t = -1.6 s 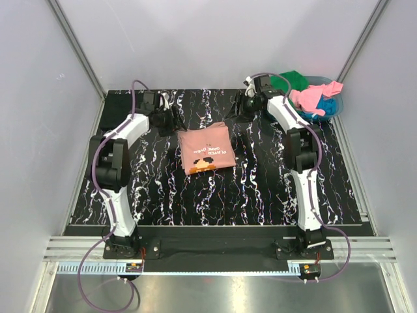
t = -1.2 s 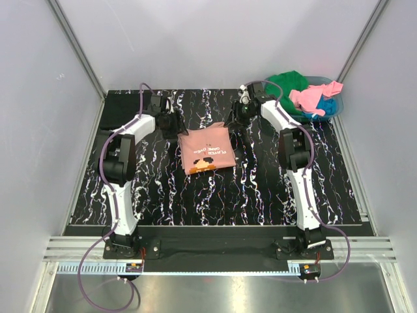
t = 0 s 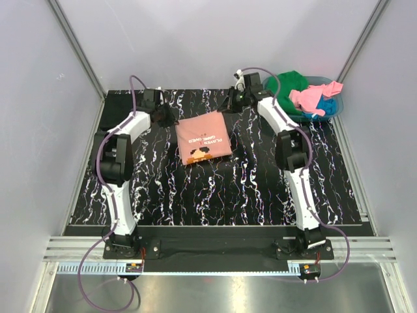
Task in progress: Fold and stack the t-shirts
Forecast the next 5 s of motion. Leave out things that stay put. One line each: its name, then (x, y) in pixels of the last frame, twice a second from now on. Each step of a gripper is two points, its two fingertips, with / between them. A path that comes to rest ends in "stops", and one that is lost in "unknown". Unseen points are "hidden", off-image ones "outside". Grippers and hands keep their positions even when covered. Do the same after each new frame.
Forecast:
pink printed t-shirt: (203, 138) (199, 134) (197, 132) (197, 132) (197, 132) (197, 132) (197, 132) (211, 142) (222, 147) (220, 142) (220, 142)
robot's left gripper: (177, 123)/(177, 123) (162, 114)/(172, 108) (177, 122)/(182, 119) (188, 134)/(192, 131) (180, 137)/(188, 133) (171, 151)/(178, 147) (158, 161)/(167, 158) (157, 163)/(167, 159) (162, 169)/(171, 164) (164, 169)/(173, 164) (152, 162)/(163, 157)
robot's right gripper: (218, 112)/(218, 112) (215, 109)/(223, 112) (218, 110)/(221, 112) (210, 141)/(210, 141) (213, 137)/(213, 137) (217, 141)/(229, 146) (215, 139)/(223, 142) (223, 152)/(223, 152) (245, 154)/(245, 154) (239, 129)/(253, 129) (196, 151)/(211, 144)

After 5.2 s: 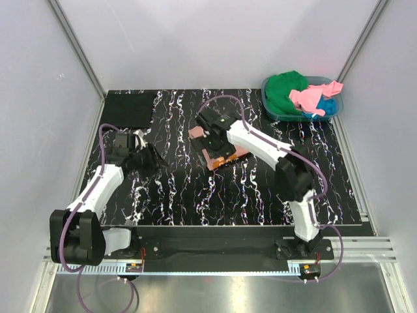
robot's left gripper: (159, 171)/(168, 166) (165, 173)/(173, 167) (169, 177)/(176, 170) (171, 183)/(176, 176) (170, 180)/(175, 174) (172, 176)/(179, 164) (188, 159)/(194, 143) (196, 151)/(200, 134) (198, 145)/(201, 130) (198, 143)/(200, 133) (196, 132)/(196, 132)
robot's right gripper: (205, 166)/(224, 159) (216, 177)/(228, 160) (221, 187)/(221, 167) (213, 175)/(211, 160) (209, 167)/(208, 162) (204, 155)/(204, 155) (207, 154)/(207, 154) (208, 150)/(208, 150) (208, 150)/(208, 150) (208, 149)/(208, 149) (203, 151)/(214, 135)

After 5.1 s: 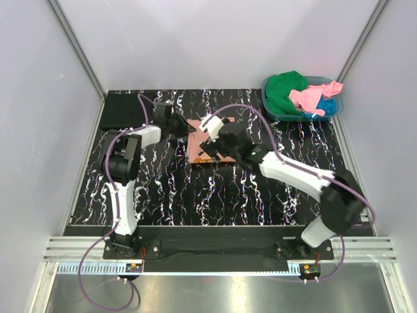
pink printed t-shirt: (211, 141) (181, 134) (157, 119) (141, 109) (136, 109) (133, 105) (131, 96) (128, 96) (127, 97) (132, 87) (135, 88)
robot's left gripper: (194, 129)/(194, 129) (167, 117)/(167, 117) (142, 86)/(142, 86) (136, 88)/(137, 88) (124, 89)/(124, 89) (123, 92)/(123, 92) (122, 71)/(122, 71) (115, 84)/(115, 84) (122, 82)/(122, 82) (129, 59)/(130, 58) (128, 80)/(128, 80)
robot's right gripper: (211, 149)/(225, 134) (236, 165)/(252, 151) (236, 171)/(252, 156) (234, 171)/(248, 156) (229, 171)/(243, 156) (222, 168)/(235, 154) (221, 167)/(234, 153) (221, 167)/(234, 153) (219, 167)/(232, 154) (224, 167)/(237, 154) (222, 169)/(235, 156)

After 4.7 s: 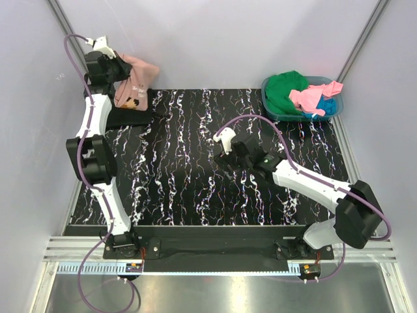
pink printed t-shirt: (134, 82) (135, 93) (152, 87) (141, 93) (143, 96) (144, 95) (141, 99) (133, 97) (130, 103) stops
robot's left gripper: (129, 66)/(129, 66) (131, 80)/(131, 80) (138, 70)/(138, 70) (132, 77)/(132, 77) (137, 80)/(137, 80) (138, 77)/(138, 77) (131, 83)/(131, 83) (119, 81)/(119, 81) (118, 91)/(118, 90) (106, 94)/(114, 91) (108, 82)/(114, 79)
robot's right gripper: (224, 168)/(237, 155) (221, 169)/(234, 156) (222, 168)/(235, 155) (222, 170)/(234, 157) (220, 169)/(233, 156) (220, 168)/(233, 155) (217, 168)/(230, 156) (213, 165)/(225, 153) (214, 165)/(226, 153) (214, 166)/(227, 154) (218, 169)/(231, 157)

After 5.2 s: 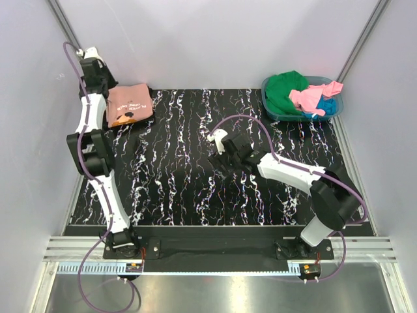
robot's left gripper: (112, 79)/(112, 79) (119, 107)/(119, 107) (115, 94)/(115, 94) (109, 87)/(110, 87) (105, 89)/(107, 87) (108, 91)/(111, 88) (121, 79)/(121, 78) (145, 96)/(145, 96) (151, 110)/(151, 110) (153, 117)/(153, 117) (174, 145)/(177, 143)
robot's right gripper: (220, 171)/(232, 159) (219, 171)/(232, 159) (219, 171)/(232, 159) (216, 170)/(229, 158) (214, 169)/(227, 159) (214, 169)/(227, 159) (215, 164)/(229, 153) (217, 163)/(230, 151) (217, 163)/(231, 152) (221, 161)/(235, 149) (245, 181)/(262, 178)

